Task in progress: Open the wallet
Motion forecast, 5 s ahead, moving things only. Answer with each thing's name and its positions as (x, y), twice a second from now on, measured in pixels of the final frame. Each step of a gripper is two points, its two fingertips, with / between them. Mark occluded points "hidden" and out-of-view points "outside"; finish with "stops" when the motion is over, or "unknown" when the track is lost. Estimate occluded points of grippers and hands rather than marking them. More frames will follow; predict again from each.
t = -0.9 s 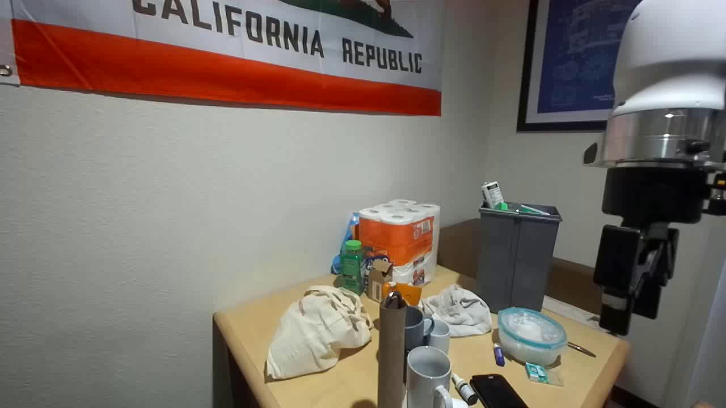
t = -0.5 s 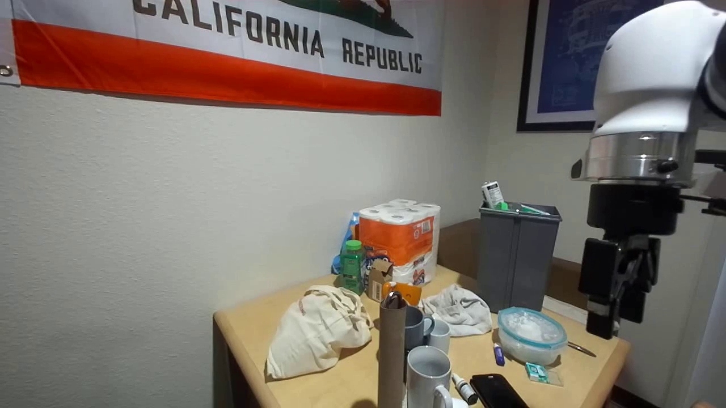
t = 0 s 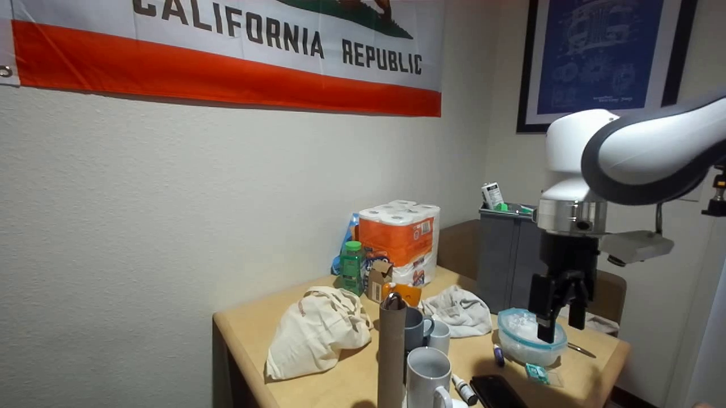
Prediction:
gripper: (572, 326)/(545, 339) (552, 331)/(524, 342) (539, 343)/(511, 354) (512, 357)/(486, 367) (501, 370)/(474, 378) (493, 374)/(466, 381) (492, 374)/(466, 380) (485, 370)/(459, 375) (485, 375)/(458, 379) (489, 370)/(461, 373) (503, 374)/(472, 374)

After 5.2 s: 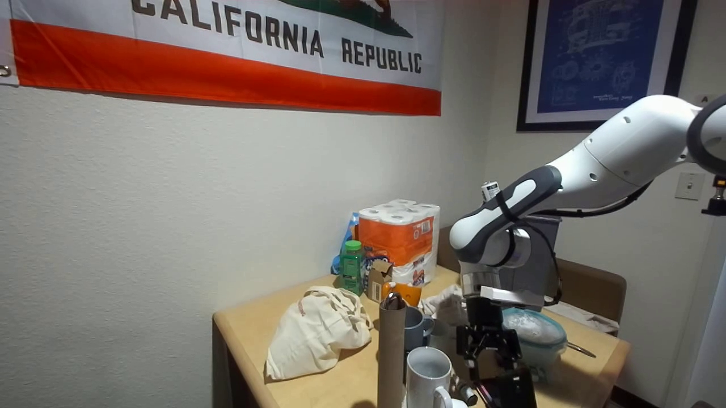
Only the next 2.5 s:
gripper: (510, 382)/(477, 381) (522, 398)/(486, 394) outside/(488, 404) (517, 386)/(481, 383) (518, 353)/(483, 354) (531, 316)/(496, 322)

